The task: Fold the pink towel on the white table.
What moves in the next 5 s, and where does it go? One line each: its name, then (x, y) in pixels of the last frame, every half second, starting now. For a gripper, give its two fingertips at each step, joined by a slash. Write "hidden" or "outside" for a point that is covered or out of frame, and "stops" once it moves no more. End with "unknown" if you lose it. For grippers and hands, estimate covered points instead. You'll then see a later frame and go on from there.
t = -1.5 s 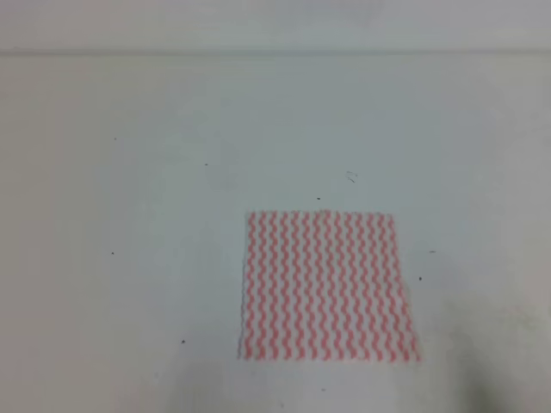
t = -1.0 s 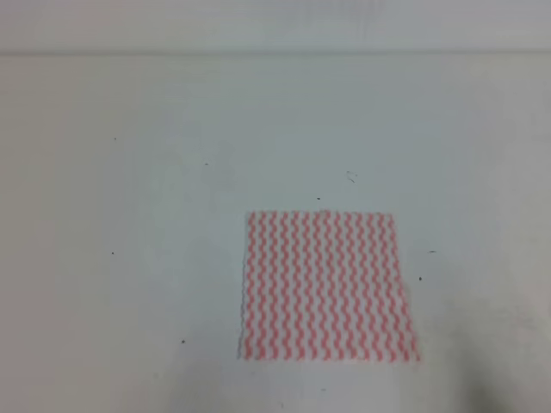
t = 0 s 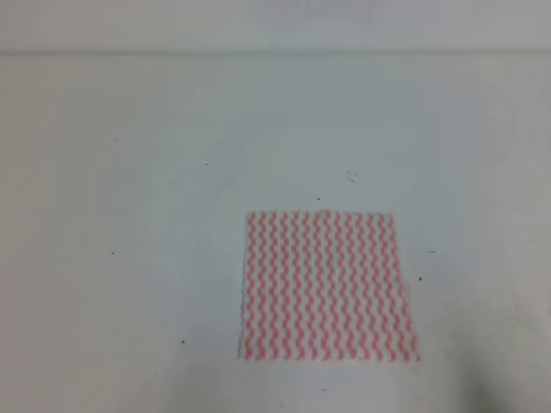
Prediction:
robot's left gripper: outside outside outside outside outside outside (75, 241)/(75, 241) (199, 241)/(199, 241) (234, 275)/(234, 275) (236, 277)/(236, 277) (237, 278)/(238, 278)
robot's right gripper: outside outside outside outside outside outside (491, 295)/(491, 295) (420, 298)/(420, 298) (409, 338)/(429, 343) (399, 356)/(439, 373) (400, 367)/(440, 385)

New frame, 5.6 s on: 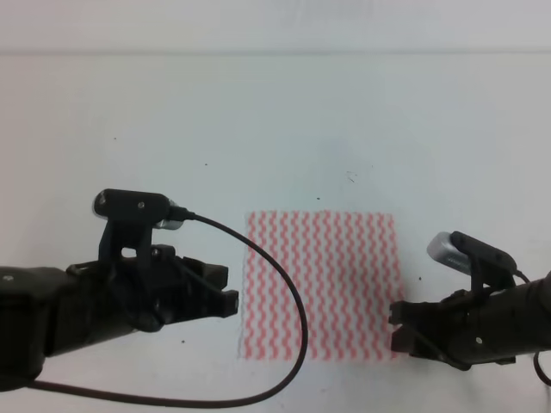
pink wavy-striped towel: (325, 286) (325, 287) (323, 288) (317, 282) (314, 272) (314, 269) (315, 268) (315, 268) (315, 268) (314, 266) (319, 261)
robot's left gripper: (238, 279)/(238, 279) (238, 279)/(239, 279) (226, 272)/(227, 272) (228, 269)/(249, 288) (258, 270)/(284, 339) (264, 298)/(284, 366) (255, 311)/(270, 377) (245, 318)/(256, 374) (248, 334)/(252, 357) (259, 328)/(259, 329) (265, 289)/(265, 289)
robot's right gripper: (399, 365)/(423, 375) (407, 369)/(409, 370) (394, 345)/(394, 345) (381, 302)/(381, 302) (377, 277)/(377, 277) (380, 269)/(380, 269) (381, 267)/(382, 267) (381, 267)/(382, 267) (380, 271)/(380, 271) (381, 268)/(382, 268) (386, 260)/(386, 260)

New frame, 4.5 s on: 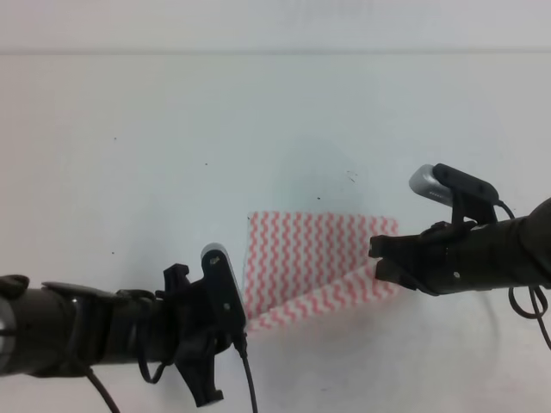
pink wavy-striped towel: (314, 266) (319, 261) (324, 257) (327, 253) (328, 252) (329, 250) stops
robot's left gripper: (259, 328)/(259, 329) (265, 289)/(265, 289) (267, 271)/(267, 272) (269, 257)/(269, 257) (271, 248)/(271, 249) (274, 242)/(274, 242) (276, 237)/(276, 238) (278, 231)/(278, 232) stops
robot's right gripper: (381, 268)/(382, 268) (386, 260)/(386, 260) (393, 251)/(393, 251) (398, 246)/(399, 246) (398, 254)/(398, 255) (401, 251)/(401, 251) (396, 244)/(397, 244) (390, 238)/(391, 238) (396, 242)/(396, 242) (391, 228)/(392, 228) (387, 228)/(388, 228)

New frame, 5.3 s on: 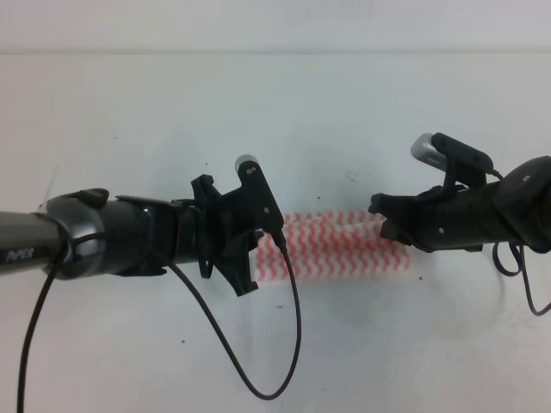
robot's left gripper: (277, 230)/(277, 231) (275, 228)/(275, 228) (272, 229)/(272, 230) (272, 215)/(276, 225) (268, 200)/(275, 217) (329, 230)/(334, 247) (323, 250)/(328, 267) (321, 250)/(326, 267) (316, 249)/(321, 266) stops
robot's right gripper: (387, 230)/(387, 230) (387, 229)/(387, 229) (387, 229)/(387, 229) (386, 230)/(387, 230) (386, 230)/(386, 230) (386, 229)/(386, 229) (383, 225)/(388, 228) (387, 205)/(410, 219) (371, 190)/(389, 199) (361, 198)/(365, 200) (361, 207)/(361, 207)

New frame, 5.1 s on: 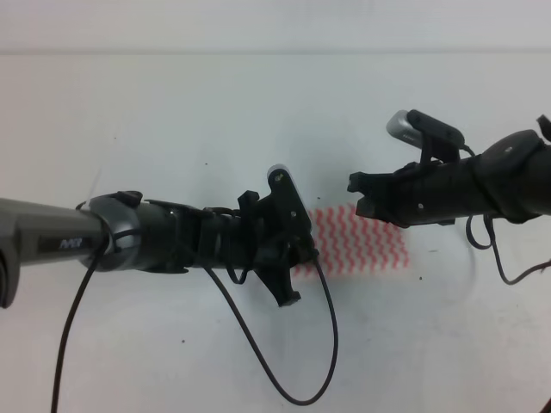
robot's left gripper: (316, 249)/(322, 265) (317, 250)/(321, 267) (316, 249)/(321, 266) (316, 248)/(321, 265) (316, 249)/(321, 266) (316, 243)/(321, 260) (300, 194)/(307, 205) (291, 209)/(292, 210) (292, 245)/(292, 246) (287, 254)/(288, 254) (278, 259)/(278, 260)
robot's right gripper: (361, 207)/(361, 208) (383, 201)/(383, 201) (396, 191)/(396, 191) (381, 199)/(381, 199) (385, 211)/(385, 211) (398, 211)/(398, 211) (395, 185)/(395, 185) (380, 207)/(380, 207) (377, 216)/(377, 216) stops

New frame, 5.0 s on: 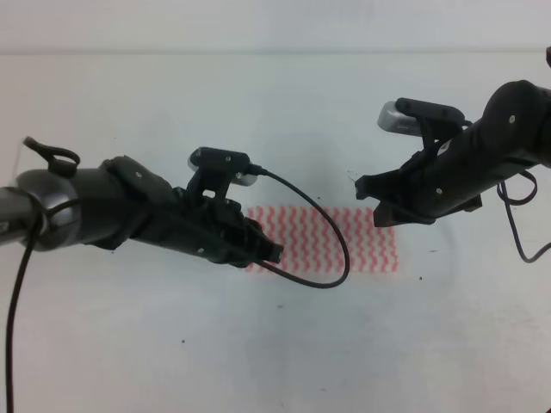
robot's left gripper: (278, 259)/(278, 260) (274, 247)/(274, 247) (263, 212)/(263, 212) (277, 227)/(277, 227) (278, 246)/(278, 246) (276, 247)/(277, 248) (279, 249)/(279, 249) (279, 249)/(279, 249) (278, 248)/(279, 248) (278, 249)/(278, 249) (276, 253)/(276, 253)
robot's right gripper: (377, 218)/(377, 218) (377, 218)/(377, 218) (381, 216)/(386, 217) (380, 214)/(399, 217) (378, 218)/(415, 227) (376, 236)/(412, 249) (371, 244)/(405, 257) (369, 245)/(403, 258) (375, 263)/(406, 272) (390, 278)/(397, 279) (385, 260)/(386, 260)

